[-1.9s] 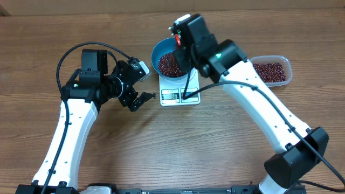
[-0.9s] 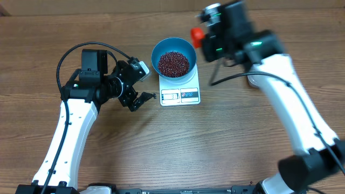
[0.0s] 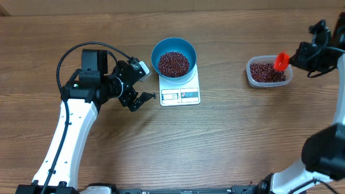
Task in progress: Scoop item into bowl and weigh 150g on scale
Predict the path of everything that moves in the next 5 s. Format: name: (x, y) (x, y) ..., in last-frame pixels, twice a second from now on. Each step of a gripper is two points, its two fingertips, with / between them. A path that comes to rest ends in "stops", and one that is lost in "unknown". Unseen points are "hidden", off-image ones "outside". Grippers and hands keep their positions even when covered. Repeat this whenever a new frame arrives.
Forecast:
red measuring scoop with blue handle: (285, 61) (276, 70) (270, 71) (268, 71) (275, 69) (268, 65) (248, 60) (210, 60) (190, 66) hidden hidden
robot's right gripper: (291, 63)/(291, 63) (283, 70)/(283, 70) (271, 70)/(271, 70) (276, 70)/(276, 70) (289, 73)/(289, 73) (289, 68)/(289, 68) (263, 63)/(263, 63) (226, 61)/(226, 61) (198, 63)/(198, 63) (188, 60)/(188, 60) (184, 58)/(184, 58)

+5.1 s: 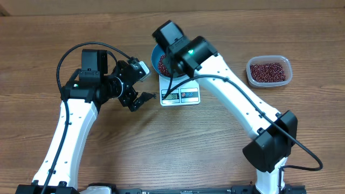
red measuring scoop with blue handle: hidden hidden (217, 45) (286, 52) (283, 71) (281, 74) (274, 76) (271, 75) (268, 74) (269, 72) (273, 70)
robot's right gripper: (182, 59)/(182, 59) (182, 59)/(182, 59) (234, 42)/(234, 42) (292, 55)/(292, 55) (289, 69)/(289, 69) (283, 71)/(283, 71) (274, 73)/(274, 73) (275, 73)/(275, 73) (271, 75)/(271, 75) (288, 77)/(288, 77) (289, 74)/(289, 74)

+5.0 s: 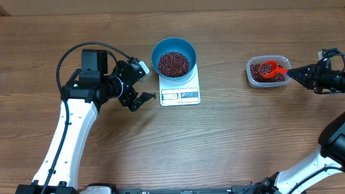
red measuring scoop with blue handle: (273, 70) (268, 63) (237, 60) (205, 58) (196, 53) (187, 49) hidden hidden (207, 39) (255, 39) (279, 54)
robot's right gripper: (289, 74)/(289, 74) (283, 68)/(283, 68) (251, 61)/(251, 61) (220, 60)/(220, 60) (203, 55)/(203, 55) (194, 49)/(194, 49) (190, 50)/(190, 50) (188, 51)/(188, 51) (216, 39)/(216, 39) (269, 39)/(269, 39) (290, 57)/(290, 57)

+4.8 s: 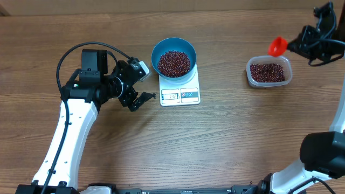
red measuring scoop with blue handle: (281, 46) (276, 66) (271, 72) (263, 72) (269, 71) (273, 68) (264, 63) (240, 58) (216, 52) (194, 56) (190, 54)
robot's right gripper: (290, 48)/(290, 48) (284, 67)/(284, 67) (276, 73)/(276, 73) (266, 73)/(266, 73) (275, 71)/(275, 71) (286, 72)/(286, 72) (285, 66)/(285, 66) (264, 60)/(264, 60) (231, 55)/(231, 55) (207, 56)/(207, 56) (199, 54)/(199, 54)

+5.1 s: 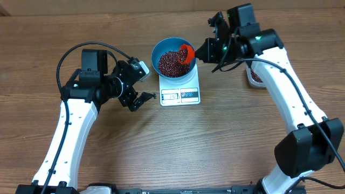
red measuring scoop with blue handle: (189, 54) (186, 55) (187, 54) (186, 54) (186, 54) (185, 54) (190, 48) (209, 48) (241, 52) (272, 56) (287, 70)
robot's right gripper: (198, 55)/(198, 55) (193, 56)/(193, 56) (193, 56)/(193, 56) (193, 56)/(193, 56) (193, 56)/(193, 56) (194, 55)/(194, 55) (201, 50)/(201, 50) (220, 44)/(220, 44) (264, 48)/(264, 48) (287, 61)/(287, 61) (295, 70)/(295, 70)

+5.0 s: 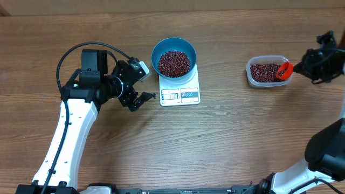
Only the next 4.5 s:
red measuring scoop with blue handle: (287, 70) (281, 74) (275, 73) (269, 69) (265, 72) (266, 76) stops
robot's right gripper: (295, 70)/(295, 70) (282, 68)/(282, 68) (276, 68)/(276, 68) (276, 64)/(276, 64) (270, 68)/(276, 76) (271, 74)/(287, 89) (272, 79)/(293, 96) (273, 72)/(295, 88) (282, 62)/(308, 77) (280, 77)/(308, 88)

